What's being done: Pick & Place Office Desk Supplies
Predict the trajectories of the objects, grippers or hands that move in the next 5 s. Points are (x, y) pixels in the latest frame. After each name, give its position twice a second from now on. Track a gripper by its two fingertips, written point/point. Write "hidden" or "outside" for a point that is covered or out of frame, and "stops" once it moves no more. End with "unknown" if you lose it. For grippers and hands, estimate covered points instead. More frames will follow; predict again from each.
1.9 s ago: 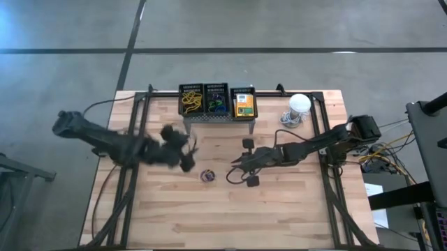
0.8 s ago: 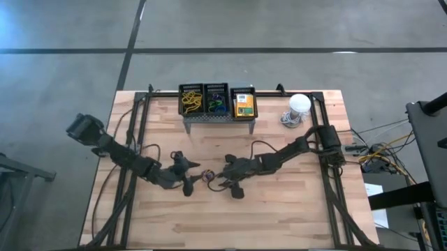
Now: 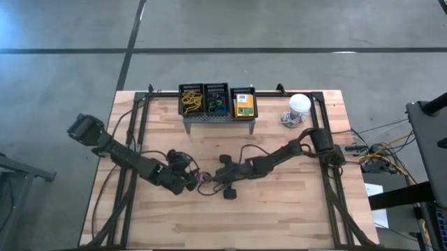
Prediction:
black coiled cable: (207, 177) (216, 164) (217, 137) (217, 108) (217, 102) stops
purple coiled cable: (203, 178) (206, 177) (207, 177) (207, 177) (207, 177) (207, 177) (208, 176) (210, 175) (213, 174) (211, 170) (212, 156)
yellow cable: (208, 178) (212, 178) (212, 178) (212, 178) (212, 178) (213, 178) (214, 178) (216, 178) (220, 178) stops
robot's left gripper: (193, 160)/(199, 169) (192, 160)/(198, 168) (195, 161)/(202, 170) (195, 162)/(201, 170) (195, 163)/(201, 171) (195, 165)/(201, 174) (199, 167)/(203, 177) (201, 167)/(205, 176) (207, 168)/(210, 172) (208, 167)/(208, 168) (206, 151)/(207, 152)
robot's right gripper: (213, 178)/(213, 178) (221, 168)/(221, 168) (219, 121)/(219, 121) (218, 108)/(218, 107) (219, 127)/(219, 121) (238, 192)/(237, 188) stops

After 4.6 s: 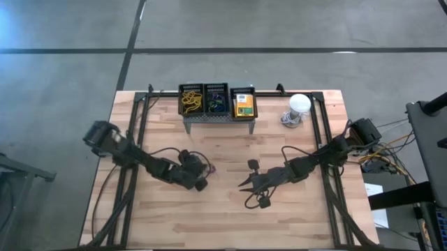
purple coiled cable: (210, 169) (212, 153) (213, 120) (213, 102) stops
robot's left gripper: (206, 166)/(207, 166) (209, 150)/(210, 150) (208, 130)/(208, 130) (208, 93)/(209, 94) (206, 88)/(214, 94) (223, 113)/(229, 124) (215, 170)/(218, 181) (218, 189)/(220, 200) (220, 176)/(223, 186) (223, 175)/(225, 186) (219, 182)/(221, 192)

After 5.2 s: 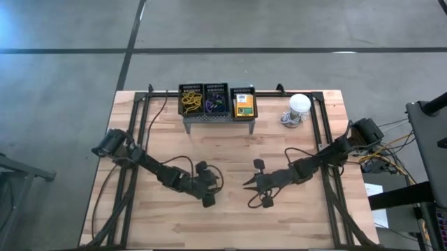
yellow cable: (220, 180) (220, 181) (214, 181) (203, 128) (196, 97) (194, 100) (192, 103) (188, 112) (186, 122) (184, 136) (182, 151)
robot's left gripper: (219, 179)/(221, 188) (220, 180)/(221, 185) (217, 172)/(217, 172) (199, 112)/(199, 112) (186, 99)/(188, 100) (185, 98)/(192, 103) (187, 107)/(193, 112) (184, 114)/(187, 121) (183, 129)/(184, 135) (183, 142)/(183, 148) (184, 148)/(184, 152)

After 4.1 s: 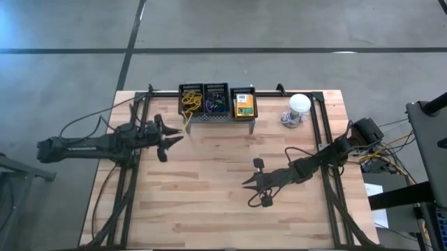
yellow cable: (186, 124) (183, 139) (181, 154) (179, 169) (181, 170) (189, 166) (200, 144) (200, 110) (197, 94) (193, 100) (191, 101)
robot's left gripper: (183, 131)/(184, 137) (183, 145)/(183, 150) (184, 153)/(184, 156) (181, 175)/(181, 179) (180, 172)/(181, 176) (194, 167)/(194, 167) (204, 135)/(204, 135) (197, 85)/(197, 85) (192, 96)/(194, 98) (181, 99)/(188, 106) (189, 115)/(194, 122)
robot's right gripper: (243, 187)/(242, 185) (243, 187)/(242, 185) (243, 186)/(242, 184) (242, 185)/(242, 183) (242, 185)/(242, 183) (242, 185)/(242, 183) (242, 185)/(241, 183) (242, 185)/(241, 183) (242, 185)/(242, 183) (250, 177)/(250, 174) (272, 156)/(272, 154)

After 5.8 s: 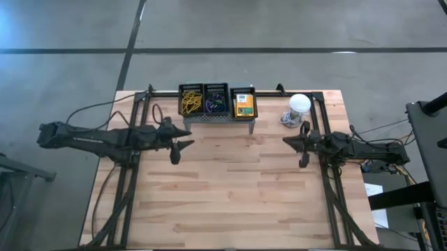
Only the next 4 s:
robot's left gripper: (192, 133)/(195, 141) (188, 139)/(190, 147) (181, 141)/(184, 147) (177, 146)/(176, 155) stops

